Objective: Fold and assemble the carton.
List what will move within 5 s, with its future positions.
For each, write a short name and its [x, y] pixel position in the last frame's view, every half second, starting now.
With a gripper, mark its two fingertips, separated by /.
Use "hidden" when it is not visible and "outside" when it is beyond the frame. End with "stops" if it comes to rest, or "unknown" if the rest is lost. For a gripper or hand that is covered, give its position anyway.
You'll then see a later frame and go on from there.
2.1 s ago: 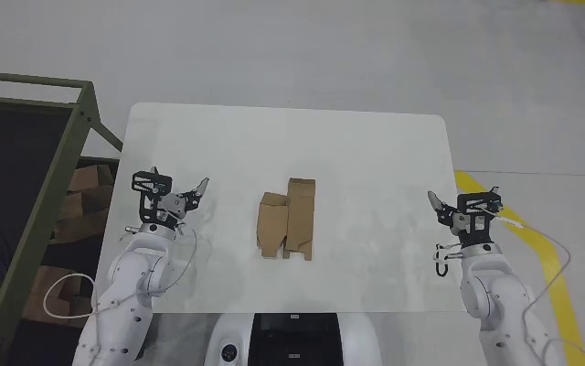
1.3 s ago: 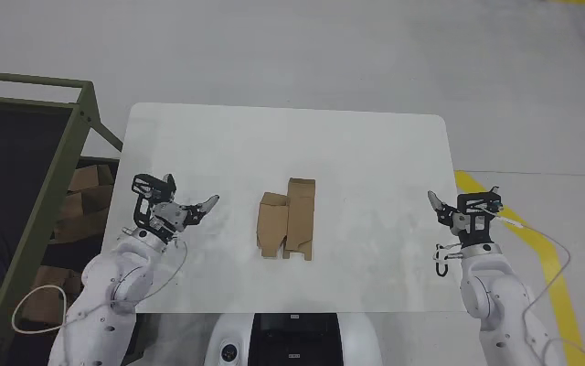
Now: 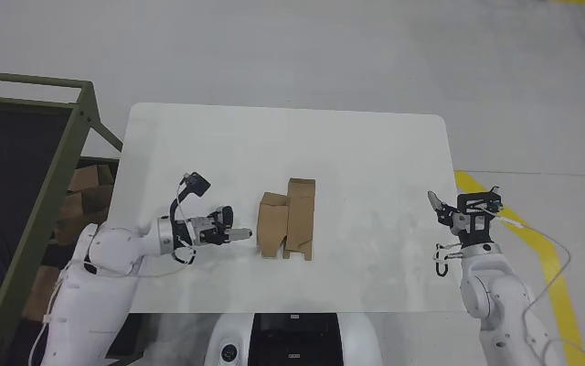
brown cardboard carton: [287, 221] [287, 221] [287, 221] [287, 221] [289, 222] [290, 225] [281, 221] [282, 216] [284, 210] [294, 211] [304, 213]
robot's left gripper: [232, 215]/[251, 235] [238, 208]/[258, 214] [247, 207]/[270, 208] [257, 211]/[279, 210] [271, 215]/[280, 215] [277, 218]/[277, 218] [263, 216]/[263, 217] [255, 213]/[255, 213] [263, 204]/[263, 204] [273, 209]/[273, 209] [283, 208]/[284, 208]
robot's right gripper: [425, 193]/[487, 187] [425, 193]/[486, 187] [425, 193]/[486, 187] [425, 193]/[486, 187] [425, 193]/[487, 187] [423, 194]/[484, 187] [415, 202]/[471, 189] [400, 209]/[453, 194] [355, 248]/[384, 215] [349, 246]/[364, 218] [338, 250]/[349, 220]

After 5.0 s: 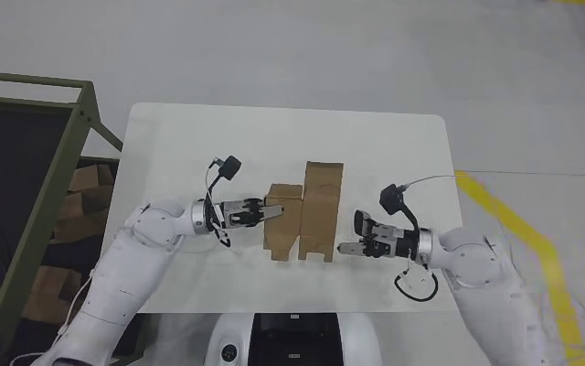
brown cardboard carton: [304, 213] [311, 210] [317, 206] [319, 207] [320, 209] [320, 215] [319, 219] [317, 221] [317, 223] stops
robot's left gripper: [283, 208]/[284, 208] [292, 203]/[292, 203] [296, 202]/[296, 202] [298, 203]/[298, 203] [289, 192]/[289, 202] [270, 182]/[262, 207] [273, 170]/[260, 190] [289, 166]/[280, 190] [290, 165]/[281, 189] [301, 161]/[292, 187] [319, 171]/[314, 188]
robot's right gripper: [338, 250]/[349, 220] [348, 230]/[348, 206] [330, 225]/[336, 208] [330, 216]/[331, 213] [333, 217]/[333, 216] [333, 224]/[333, 223] [332, 222]/[332, 222] [330, 229]/[330, 228] [331, 228]/[331, 228] [329, 234]/[329, 234] [330, 233]/[330, 233]

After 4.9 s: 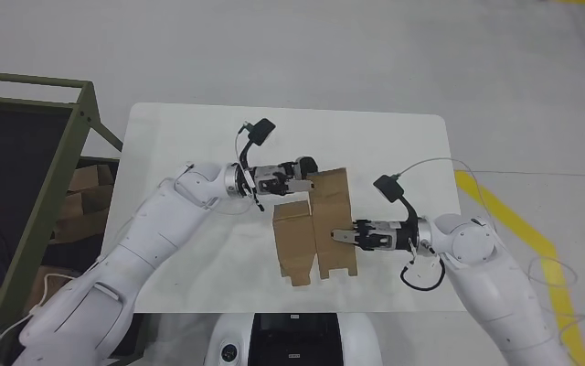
brown cardboard carton: [316, 228] [316, 219] [316, 211] [313, 198] [313, 190] [309, 165] [310, 159] [317, 158] stops
robot's left gripper: [316, 167]/[310, 188] [324, 180]/[322, 190] [326, 183]/[325, 183] [311, 163]/[311, 163] [307, 156]/[307, 156] [290, 121]/[290, 121] [291, 118]/[291, 118] [299, 118]/[299, 118] stops
robot's right gripper: [330, 234]/[330, 234] [329, 232]/[329, 232] [329, 230]/[329, 229] [364, 237]/[351, 209] [368, 236]/[357, 204] [360, 261]/[352, 219] [352, 264]/[346, 220] [337, 257]/[336, 221] [333, 231]/[335, 213] [333, 223]/[336, 210] [331, 219]/[333, 211]

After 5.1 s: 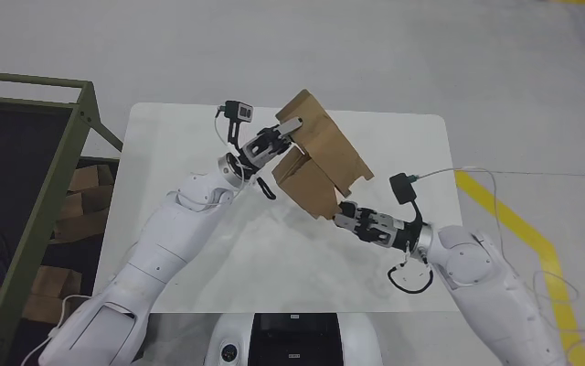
brown cardboard carton: [319, 158] [323, 160] [330, 164] [335, 167] [335, 167] [322, 166] [318, 160] [317, 159] [319, 161] [320, 163] [323, 167]
robot's left gripper: [302, 120]/[302, 120] [304, 121]/[304, 121] [307, 127]/[306, 127] [307, 135]/[307, 135] [304, 134]/[304, 134] [302, 127]/[301, 127] [298, 121]/[298, 121] [298, 121]/[298, 121] [302, 123]/[302, 123] stops
robot's right gripper: [332, 218]/[332, 212] [337, 215]/[337, 215] [352, 213]/[352, 212] [366, 210]/[366, 209] [372, 215]/[372, 214] [364, 222]/[361, 217] [355, 224]/[352, 213] [337, 227]/[335, 218] [333, 221]/[331, 214] [330, 223]/[329, 219] [331, 222]/[331, 222]

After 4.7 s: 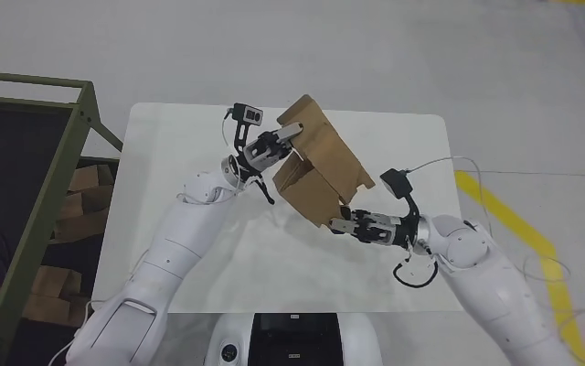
brown cardboard carton: [320, 164] [324, 169] [331, 172] [338, 175] [339, 181] [339, 188] [338, 212] [336, 240] [331, 244] [327, 248] [326, 250]
robot's left gripper: [303, 125]/[303, 125] [304, 131]/[304, 131] [304, 143]/[304, 142] [302, 142]/[301, 142] [304, 143]/[302, 142] [305, 143]/[284, 132] [280, 156]/[259, 149] [290, 185]/[278, 190] [294, 189]/[285, 196] [302, 206]/[301, 227] [304, 211]/[302, 236]
robot's right gripper: [328, 222]/[328, 219] [340, 223]/[340, 223] [359, 220]/[359, 220] [366, 218]/[366, 218] [365, 223]/[365, 223] [364, 229]/[364, 228] [360, 248]/[360, 248] [357, 271]/[356, 270] [351, 279]/[351, 278] [347, 278]/[347, 277] [346, 279]/[345, 279]

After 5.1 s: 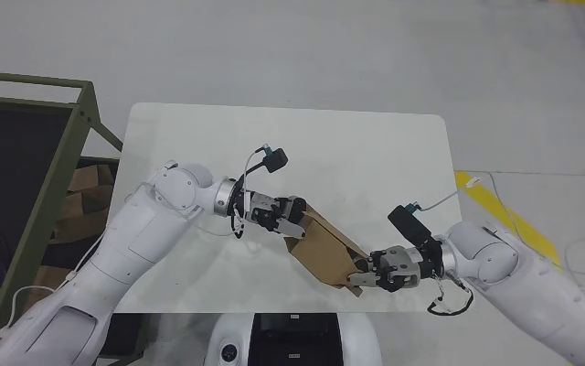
robot's left gripper: [304, 211]/[302, 236] [304, 211]/[302, 236] [300, 204]/[296, 228] [300, 219]/[292, 247] [299, 223]/[289, 253] [301, 229]/[289, 262] [303, 222]/[286, 255] [306, 235]/[287, 272] [312, 230]/[291, 265] [310, 220]/[287, 252] [312, 233]/[291, 270]

